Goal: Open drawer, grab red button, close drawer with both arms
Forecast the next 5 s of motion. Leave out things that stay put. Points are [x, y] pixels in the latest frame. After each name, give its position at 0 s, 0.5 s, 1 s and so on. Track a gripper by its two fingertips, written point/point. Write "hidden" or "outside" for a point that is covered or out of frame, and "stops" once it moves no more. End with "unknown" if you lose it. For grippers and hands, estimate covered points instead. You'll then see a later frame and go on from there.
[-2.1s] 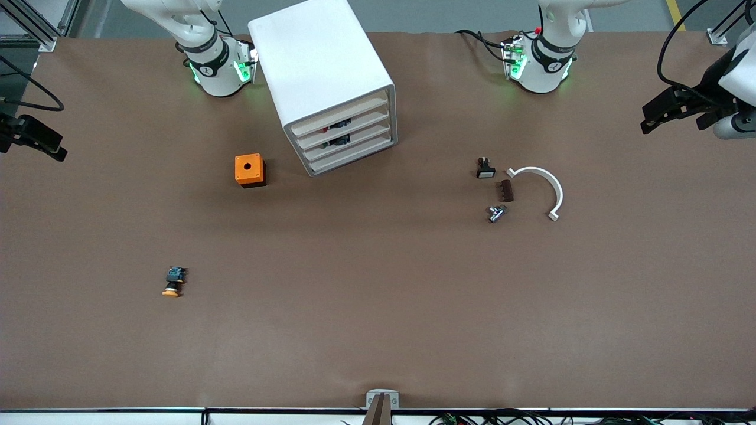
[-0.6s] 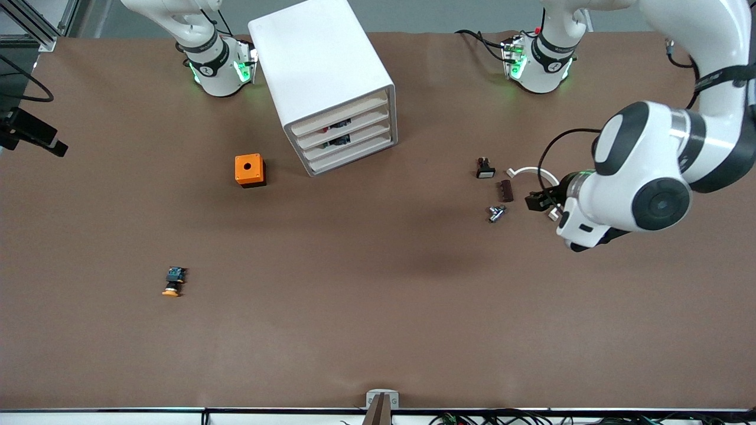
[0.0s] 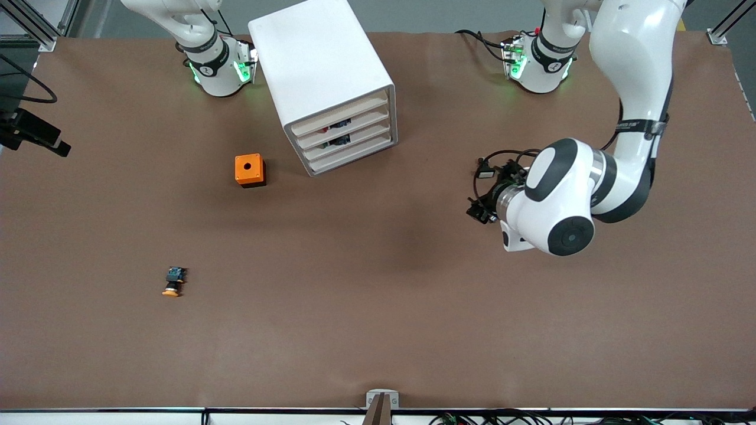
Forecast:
white drawer: [333, 104] [333, 104] [333, 104] [333, 104] [333, 104] [333, 104] [336, 110] [343, 126] [349, 142] stops
red push button: [337, 124] [337, 124] [337, 124] [337, 124] [337, 124] [337, 124] [339, 130] [346, 146] [353, 162] stops
robot's left gripper: [470, 199]/[493, 169] [435, 195]/[446, 162] [399, 184]/[396, 158] [368, 158]/[362, 140] [360, 132]/[355, 116] [361, 127]/[358, 117] [362, 127]/[361, 125] [376, 153]/[376, 151] [379, 168]/[377, 158] [394, 191]/[392, 166] [429, 212]/[427, 181]
robot's right gripper: [21, 146]/[67, 152] [32, 147]/[77, 153] [39, 149]/[83, 156] [43, 149]/[86, 156] [42, 148]/[85, 154] [43, 147]/[86, 154] [63, 144]/[103, 158] [133, 136]/[166, 160] [238, 138]/[262, 168] [304, 152]/[324, 181] [339, 145]/[359, 172]

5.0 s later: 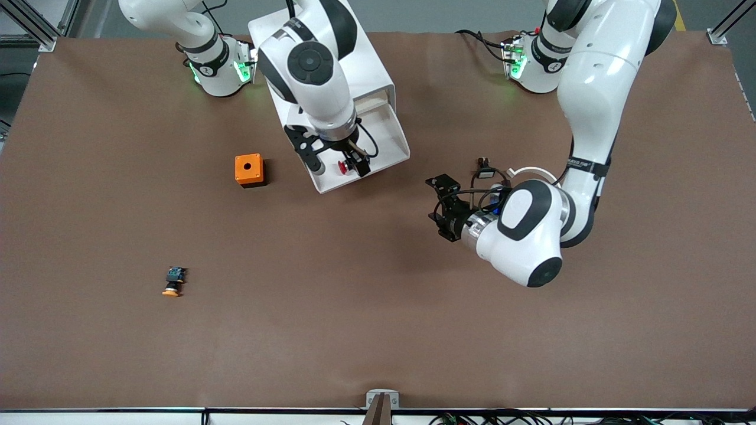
white drawer: [350, 143] [350, 143] [350, 143] [350, 143] [350, 143] [350, 143] [350, 143] [350, 143] [347, 137] [338, 115] [333, 104]
red push button: [353, 163] [353, 163] [353, 163] [353, 163] [346, 164] [311, 188] [260, 232] [229, 259] [205, 281] stops
robot's left gripper: [431, 212]/[428, 181] [451, 215]/[456, 177] [461, 215]/[481, 181] [459, 229]/[485, 199] [445, 230]/[474, 205] [444, 232]/[474, 208] [405, 230]/[437, 214] [380, 213]/[412, 203] [352, 183]/[383, 174] [329, 153]/[359, 142] [327, 146]/[356, 134]
robot's right gripper: [341, 145]/[360, 171] [354, 141]/[372, 166] [356, 150]/[371, 171] [358, 154]/[368, 167] [354, 152]/[365, 161] [309, 182]/[324, 188] [242, 224]/[257, 227] [207, 252]/[222, 252] [204, 272]/[219, 271] [198, 274]/[212, 273] [198, 271]/[214, 271]

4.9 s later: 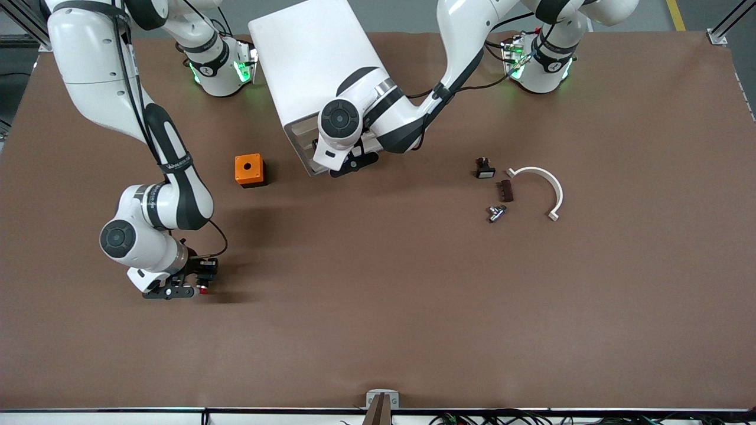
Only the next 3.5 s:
robot's left gripper: [326, 146]/[355, 134] [357, 194]/[386, 175] [473, 241]/[504, 215] [591, 211]/[631, 189] [647, 174]/[698, 167] [639, 129]/[688, 124] stops
robot's right gripper: [199, 271]/[213, 271] [181, 279]/[212, 279] [133, 270]/[169, 270] [84, 223]/[127, 223] [41, 169]/[87, 174] [39, 166]/[85, 172] [34, 168]/[81, 175] [29, 168]/[77, 175]

